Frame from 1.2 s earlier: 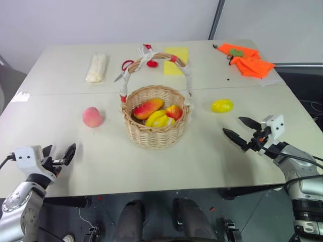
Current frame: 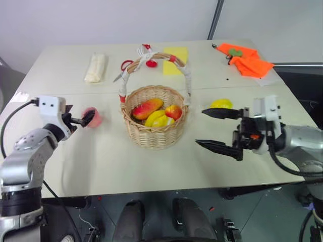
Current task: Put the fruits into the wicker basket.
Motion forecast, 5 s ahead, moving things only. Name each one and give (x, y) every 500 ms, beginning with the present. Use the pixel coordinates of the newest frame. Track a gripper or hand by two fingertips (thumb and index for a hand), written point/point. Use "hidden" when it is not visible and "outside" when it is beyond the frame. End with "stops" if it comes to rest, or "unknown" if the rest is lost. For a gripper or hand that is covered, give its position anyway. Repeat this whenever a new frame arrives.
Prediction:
pink peach: (92, 117) (92, 117) (119, 108) (149, 108) (156, 108) (157, 107) (157, 107) (157, 107) (157, 107) (165, 103) (204, 87)
yellow lemon-like fruit: (222, 106) (222, 106) (222, 106) (222, 106) (222, 106) (223, 107) (203, 109) (154, 112) (137, 120) (144, 115) (183, 89)
wicker basket: (155, 110) (155, 110) (155, 110) (155, 110) (155, 110) (155, 110) (155, 110) (155, 110) (155, 110) (163, 106) (205, 86)
red-yellow mango: (148, 108) (148, 108) (148, 108) (148, 108) (148, 108) (148, 108) (148, 108) (148, 108) (147, 108) (154, 104) (193, 85)
yellow banana bunch: (159, 120) (159, 120) (159, 120) (159, 120) (159, 120) (159, 120) (159, 120) (159, 120) (159, 120) (166, 116) (201, 97)
red-orange apple: (174, 112) (174, 112) (174, 112) (174, 112) (174, 112) (174, 112) (174, 112) hidden (174, 112) (181, 109) (218, 96)
orange wedge-shaped piece: hidden hidden hidden hidden hidden hidden hidden hidden hidden (283, 55) (266, 55)
left gripper: (73, 105)/(94, 110) (84, 110)/(99, 114) (112, 98)/(126, 109) (141, 95)/(157, 112) (147, 105)/(161, 125) (144, 114)/(158, 136) (133, 109)/(147, 130) (122, 109)/(136, 128) (122, 110)/(137, 128) (127, 108)/(142, 127) (132, 109)/(146, 128)
right gripper: (195, 141)/(201, 111) (189, 141)/(195, 111) (194, 132)/(202, 104) (204, 117)/(217, 97) (211, 113)/(222, 97) (217, 113)/(224, 99) (198, 116)/(205, 100) (157, 116)/(167, 94) (159, 107)/(172, 87) (185, 88)/(196, 81) (235, 69)/(243, 68)
human hand: outside outside outside outside outside outside outside outside outside (286, 53)/(284, 48) (277, 53)/(272, 48)

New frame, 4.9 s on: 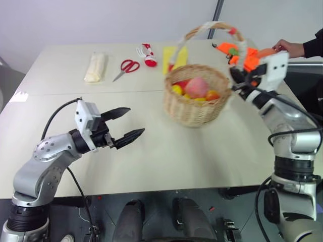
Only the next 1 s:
pink peach: (197, 88) (232, 82) (232, 82)
yellow lemon-like fruit: (177, 91) (207, 83) (206, 84)
wicker basket: (199, 87) (229, 84) (227, 84)
red-yellow mango: (186, 86) (220, 83) (219, 83)
yellow banana bunch: (195, 98) (224, 92) (222, 93)
red-orange apple: (212, 96) (240, 95) (238, 96)
orange wedge-shaped piece: (266, 55) (263, 55) (256, 53)
left gripper: (131, 109)/(145, 129) (136, 108)/(149, 128) (111, 117)/(128, 128)
right gripper: (230, 69)/(238, 68) (253, 69)/(262, 68) (245, 101)/(263, 95)
human hand: (278, 52)/(273, 48) (274, 56)/(268, 48) (260, 47)/(254, 45)

